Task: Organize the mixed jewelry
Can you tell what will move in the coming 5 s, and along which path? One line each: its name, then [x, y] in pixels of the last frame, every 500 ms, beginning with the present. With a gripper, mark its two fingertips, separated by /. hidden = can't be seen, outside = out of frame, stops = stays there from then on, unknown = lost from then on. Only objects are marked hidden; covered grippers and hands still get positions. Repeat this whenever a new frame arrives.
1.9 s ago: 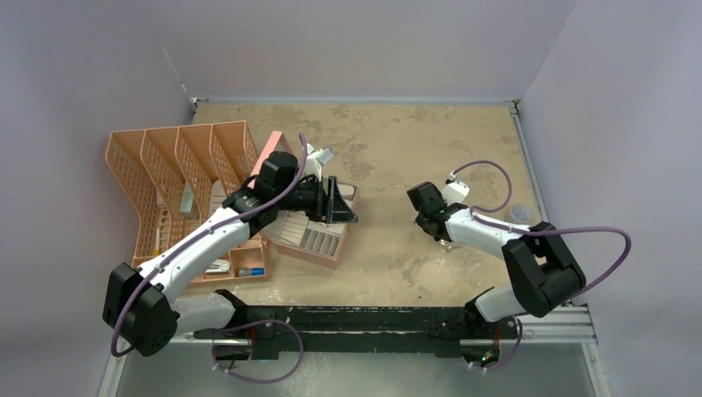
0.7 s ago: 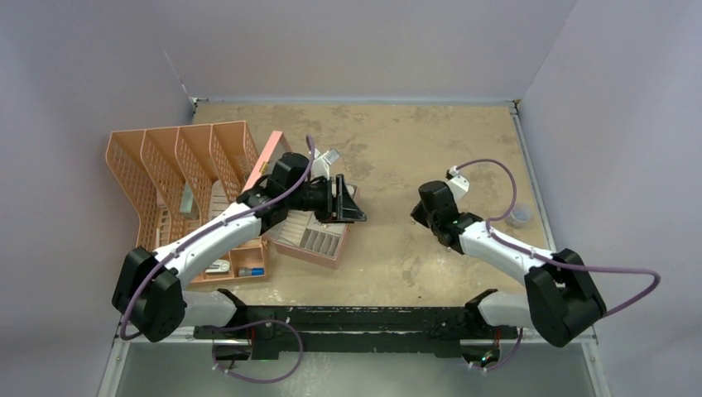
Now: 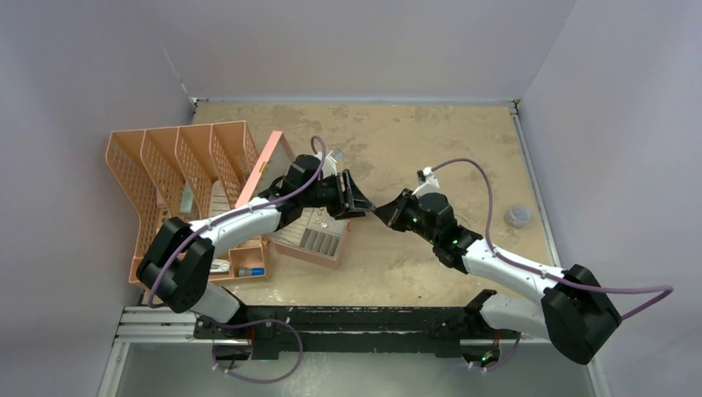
small stud earring: [372, 211] [369, 209] [369, 209] [373, 209] [375, 197] [375, 192] [375, 191] [374, 190] [369, 185] [357, 173] hidden
robot's left gripper: [366, 212]/[375, 208] [367, 213]/[370, 211] [369, 214]/[369, 213] [371, 211]/[372, 210] [372, 193]/[372, 193] [373, 191]/[373, 190] [373, 190]/[373, 190] [373, 190]/[373, 190] [358, 190]/[365, 187] [318, 178]/[333, 177] [263, 167]/[283, 165]
robot's right gripper: [376, 209]/[376, 209] [371, 208]/[371, 208] [371, 209]/[372, 209] [374, 194]/[383, 199] [377, 185]/[380, 189] [378, 187]/[378, 189] [377, 187]/[377, 188] [376, 187]/[376, 187] [373, 186]/[373, 186] [361, 170]/[362, 170] [334, 191]/[336, 191]

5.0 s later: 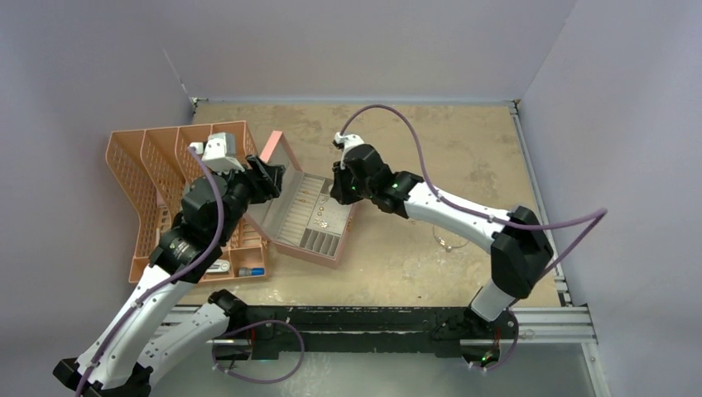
robot's left gripper: [262, 168]/[283, 166] [260, 171]/[281, 169] [260, 173]/[281, 171] [261, 174]/[283, 171] [262, 174]/[284, 172] [263, 174]/[285, 172] [264, 174]/[285, 172] [264, 174]/[285, 172] [264, 174]/[286, 172] [268, 175]/[290, 173] [289, 178]/[311, 181]
robot's right gripper: [334, 192]/[335, 191] [328, 206]/[329, 205] [327, 206]/[329, 205] [327, 207]/[329, 206] [327, 207]/[329, 206] [328, 207]/[329, 206] [329, 207]/[330, 207] [329, 208]/[330, 207] [326, 209]/[331, 207] [324, 206]/[334, 202] [389, 178]/[400, 181]

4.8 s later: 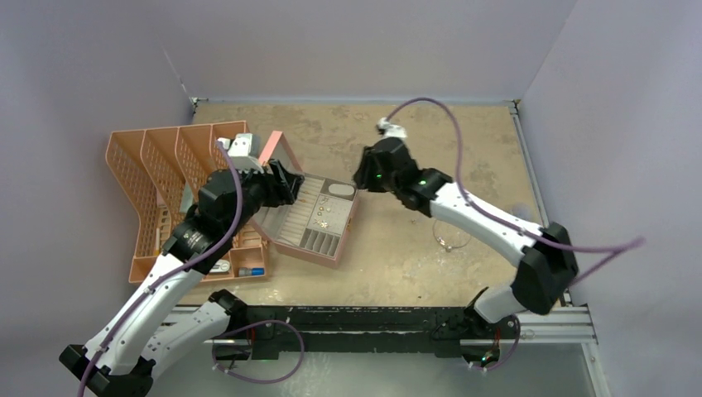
small stud earring: [414, 222] [414, 222] hidden hidden hidden hidden hidden [395, 196] [377, 196] [370, 197] [369, 197]
robot's left gripper: [280, 175]/[302, 176] [312, 185]/[332, 191] [336, 201]/[349, 205] [339, 201]/[352, 206] [338, 201]/[351, 205] [338, 202]/[351, 207] [337, 202]/[350, 206] [342, 206]/[355, 207] [362, 207]/[372, 202] [369, 200]/[373, 199] [369, 199]/[370, 199]
robot's right gripper: [356, 177]/[367, 178] [412, 207]/[420, 210] [416, 215]/[420, 217] [414, 218]/[416, 218] [413, 218]/[415, 219] [412, 220]/[415, 221] [413, 217]/[414, 218] [404, 200]/[405, 201] [381, 191]/[382, 191] [369, 198]/[370, 198] [369, 197]/[370, 197]

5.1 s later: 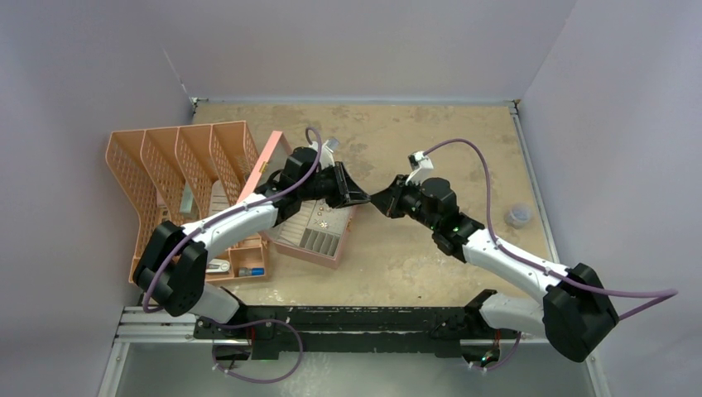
small stud earring: [369, 197] [367, 198] [366, 201] [397, 227] hidden hidden hidden hidden hidden [375, 203] [362, 198]
robot's left gripper: [368, 199]/[370, 198] [368, 198]/[369, 197] [367, 197]/[368, 197] [364, 200]/[365, 199] [357, 206]/[361, 205] [356, 214]/[360, 212] [355, 215]/[360, 214] [355, 215]/[360, 214] [353, 215]/[359, 214] [341, 208]/[359, 204] [347, 195]/[357, 196]
robot's right gripper: [369, 197]/[370, 197] [369, 198]/[370, 198] [368, 201]/[373, 201] [373, 200]/[380, 200] [405, 221]/[415, 224] [414, 231]/[420, 234] [416, 234]/[418, 235] [415, 235]/[416, 235] [414, 233]/[414, 233] [383, 203]/[383, 203] [354, 194]/[354, 194]

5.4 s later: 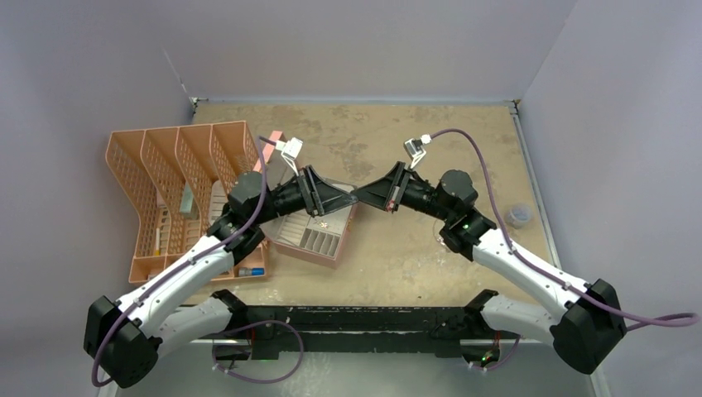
robot's left gripper: [353, 198]/[357, 198] [354, 197]/[356, 198] [356, 196]/[357, 198] [355, 196]/[356, 197] [354, 195]/[355, 196] [354, 196]/[355, 197] [351, 192]/[352, 192] [344, 187]/[347, 187] [338, 203]/[341, 203] [330, 207]/[334, 208] [327, 211]/[331, 211]
robot's right gripper: [351, 192]/[351, 192] [354, 193]/[354, 193] [355, 196]/[355, 196] [355, 195]/[355, 195] [357, 195]/[357, 195] [357, 195]/[357, 195] [360, 189]/[361, 192] [371, 190]/[375, 194] [378, 226]/[384, 229] [376, 233]/[382, 235] [377, 228]/[381, 230]

